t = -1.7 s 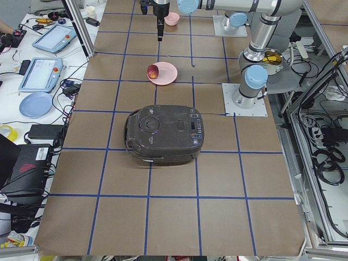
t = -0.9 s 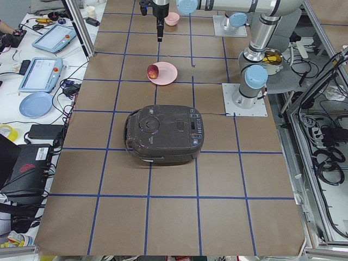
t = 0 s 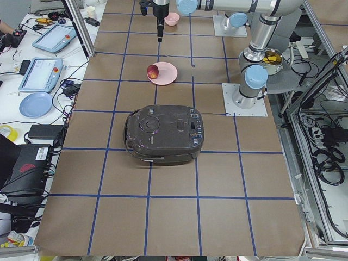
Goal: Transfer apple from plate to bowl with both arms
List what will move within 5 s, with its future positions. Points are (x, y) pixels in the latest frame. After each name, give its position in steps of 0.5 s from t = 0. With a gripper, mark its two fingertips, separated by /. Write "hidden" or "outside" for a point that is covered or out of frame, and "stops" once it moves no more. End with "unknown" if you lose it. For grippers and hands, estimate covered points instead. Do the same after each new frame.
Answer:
left gripper: (160, 42)/(160, 38) (160, 42)/(160, 37) (160, 41)/(160, 37) (160, 41)/(160, 37) (159, 42)/(159, 37) (157, 50)/(157, 45) (155, 61)/(155, 56) (154, 69)/(154, 63) (153, 72)/(154, 66) (153, 75)/(153, 69) (151, 75)/(152, 68)
right gripper: outside outside outside outside outside outside outside (173, 15)/(173, 12) (173, 17)/(173, 14) (173, 18)/(173, 16) (173, 24)/(173, 22)

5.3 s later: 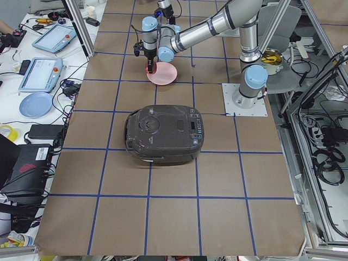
red apple: (151, 67) (150, 63) (149, 59) (151, 55) (152, 52) (160, 44) (170, 34) (172, 36) (172, 37) (173, 39) (173, 41)
left gripper: (150, 73)/(151, 66) (149, 69)/(150, 63) (148, 65)/(149, 59) (151, 61)/(151, 55) (153, 58)/(153, 52) (161, 49)/(160, 44) (172, 39)/(169, 35) (174, 40)/(171, 36) (172, 40)/(169, 35) (169, 40)/(167, 34) (166, 39)/(165, 34)
right gripper: (173, 30)/(173, 28) (173, 34)/(173, 32) (173, 39)/(173, 36) outside outside outside outside outside outside outside outside

